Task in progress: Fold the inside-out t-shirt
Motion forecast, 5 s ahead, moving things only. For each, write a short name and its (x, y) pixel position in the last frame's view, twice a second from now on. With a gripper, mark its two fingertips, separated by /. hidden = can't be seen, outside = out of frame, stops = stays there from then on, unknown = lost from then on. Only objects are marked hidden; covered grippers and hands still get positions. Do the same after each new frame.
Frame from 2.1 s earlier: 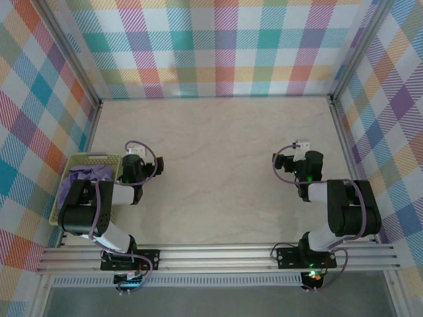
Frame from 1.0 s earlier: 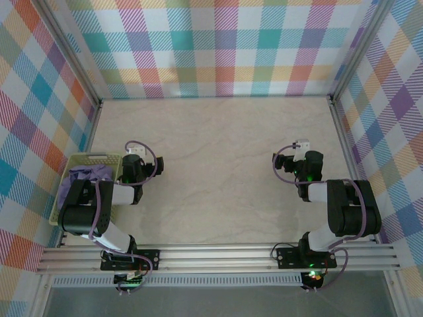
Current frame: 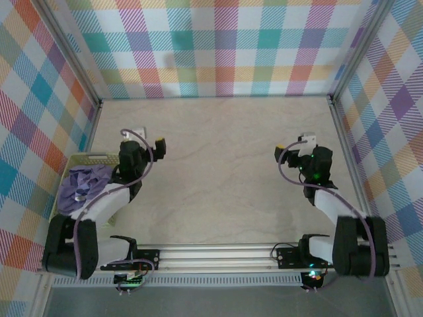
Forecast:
purple t-shirt: (85, 192) (85, 192) (85, 192) (87, 189) (89, 186) (91, 183) (108, 149) (184, 159) (196, 177) stops
green plastic basket: (87, 190) (87, 190) (87, 190) (87, 189) (88, 187) (89, 186) (89, 186) (105, 183) (112, 183) stops
robot's left gripper: (135, 140)/(159, 139) (108, 159)/(129, 143) (77, 195)/(92, 173) (92, 204)/(103, 184) (101, 193)/(104, 188) (90, 163)/(91, 161) (118, 90)/(120, 88) (223, 105)/(226, 106) (206, 144)/(231, 145) (131, 175)/(154, 165) (148, 173)/(154, 170)
robot's right gripper: (279, 146)/(301, 143) (292, 139)/(312, 147) (280, 154)/(298, 163) (280, 159)/(297, 167) (280, 161)/(297, 170) (280, 163)/(297, 173) (281, 163)/(297, 173) (280, 164)/(297, 173) (279, 165)/(296, 175) (259, 177)/(278, 181) (255, 179)/(276, 182)

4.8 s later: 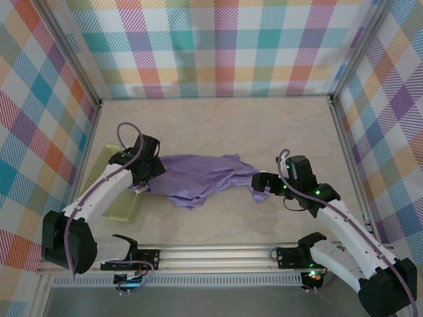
purple t-shirt: (198, 178) (198, 178) (196, 177) (195, 177) (191, 177) (198, 178) (200, 178) (207, 166) (198, 172) (192, 171) (188, 164)
green plastic basket: (112, 183) (111, 183) (107, 183) (103, 183) stops
robot's left gripper: (141, 176)/(157, 168) (154, 162)/(155, 162) (191, 145)/(191, 145) (158, 179)/(158, 179) (134, 174)/(135, 174) (189, 144)/(190, 144) (183, 140)/(183, 140) (187, 122)/(188, 122) (168, 145)/(168, 144) (152, 145)/(152, 145) (136, 128)/(137, 128)
robot's right gripper: (254, 180)/(274, 183) (257, 178)/(278, 181) (259, 176)/(280, 180) (261, 176)/(283, 180) (261, 176)/(283, 180) (250, 182)/(272, 184) (234, 192)/(250, 191) (256, 175)/(257, 175) (255, 180)/(269, 181) (253, 191)/(254, 191) (262, 170)/(262, 170)

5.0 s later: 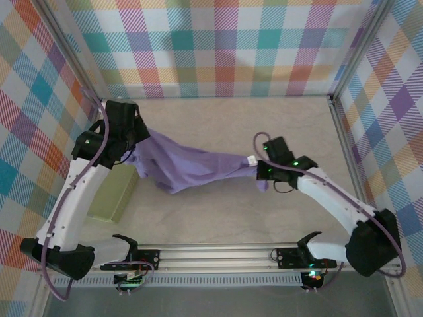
purple t-shirt: (188, 164) (219, 169) (223, 172) (221, 172) (230, 170) (230, 169) (233, 169) (236, 169) (242, 170) (252, 174) (252, 174)
robot's left gripper: (137, 128)/(137, 127) (187, 136)/(188, 136) (185, 142)/(185, 142) (176, 146)/(177, 146) (194, 157)/(196, 157) (161, 162)/(178, 156) (158, 168)/(175, 159) (158, 168)/(176, 160) (167, 174)/(186, 168) (188, 185)/(206, 180) (202, 177)/(203, 177)
robot's right gripper: (263, 170)/(263, 170) (274, 156)/(288, 159) (214, 198)/(231, 192) (229, 192)/(229, 191) (265, 170)/(265, 170) (248, 170)/(264, 167) (226, 194)/(240, 186) (243, 177)/(244, 176) (280, 163)/(281, 163) (292, 165)/(293, 165) (296, 163)/(296, 164)

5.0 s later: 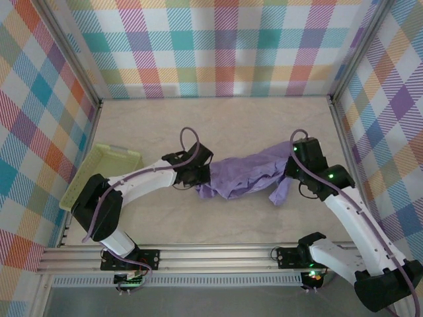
purple t-shirt: (252, 174) (251, 173) (250, 171) (249, 170) (249, 169) (243, 151) (235, 152) (231, 173) (228, 186) (227, 187) (227, 183)
robot's left gripper: (202, 178)/(203, 178) (170, 123)/(172, 123) (172, 164)/(191, 164) (189, 180)/(201, 178) (198, 174)/(198, 174) (167, 125)/(168, 124) (127, 112)/(128, 111) (141, 105)/(142, 104) (163, 119)/(179, 114) (181, 137)/(195, 135) (193, 146)/(204, 144)
robot's right gripper: (296, 164)/(296, 164) (313, 134)/(314, 134) (302, 155)/(303, 155) (301, 162)/(301, 162) (302, 164)/(303, 164) (320, 132)/(321, 133) (334, 117)/(335, 117) (321, 111)/(321, 111) (271, 109)/(281, 113) (266, 129)/(278, 132) (257, 142)/(266, 146)

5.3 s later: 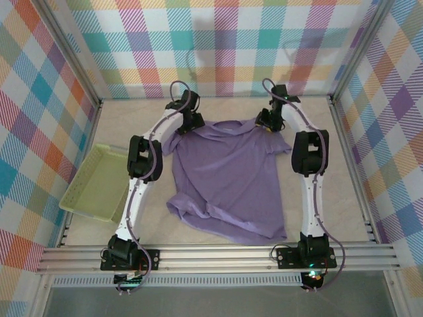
purple t-shirt: (226, 177) (226, 172) (226, 169) stops
robot's left gripper: (187, 130)/(200, 125) (181, 130)/(200, 124) (156, 155)/(178, 148) (139, 156)/(159, 146) (162, 162)/(184, 157) (166, 180)/(189, 178) (177, 185)/(201, 188) (206, 185)/(228, 196) (222, 181)/(226, 183) (224, 170)/(224, 170) (223, 164)/(224, 164)
robot's right gripper: (258, 125)/(266, 129) (260, 117)/(271, 122) (254, 144)/(270, 150) (253, 178)/(270, 182) (241, 194)/(258, 193) (236, 214)/(248, 211) (245, 205)/(245, 205) (247, 192)/(248, 192) (251, 190)/(252, 190) (232, 210)/(240, 206) (217, 216)/(225, 210)

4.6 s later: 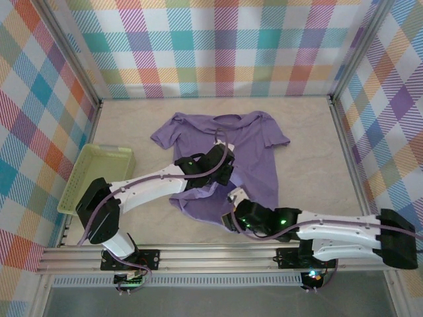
purple t-shirt: (225, 168) (225, 168) (225, 168) (226, 168) (226, 161) (223, 156) (223, 160) (221, 167) (223, 175) (227, 180) (228, 182)
robot's left gripper: (224, 168)/(224, 168) (223, 163)/(223, 164) (224, 155)/(225, 156) (223, 146)/(224, 146) (229, 139)/(230, 139) (231, 137)/(232, 137) (220, 123)/(221, 123) (187, 106)/(187, 106) (179, 130)/(180, 130) (179, 161)/(197, 164) (211, 176)/(229, 184)
robot's right gripper: (225, 215)/(233, 210) (217, 211)/(225, 207) (221, 183)/(231, 180) (218, 161)/(233, 159) (217, 147)/(237, 151) (217, 142)/(234, 145) (228, 149)/(229, 150) (224, 169)/(225, 169) (232, 165)/(233, 165) (235, 172)/(235, 172) (235, 174)/(235, 174)

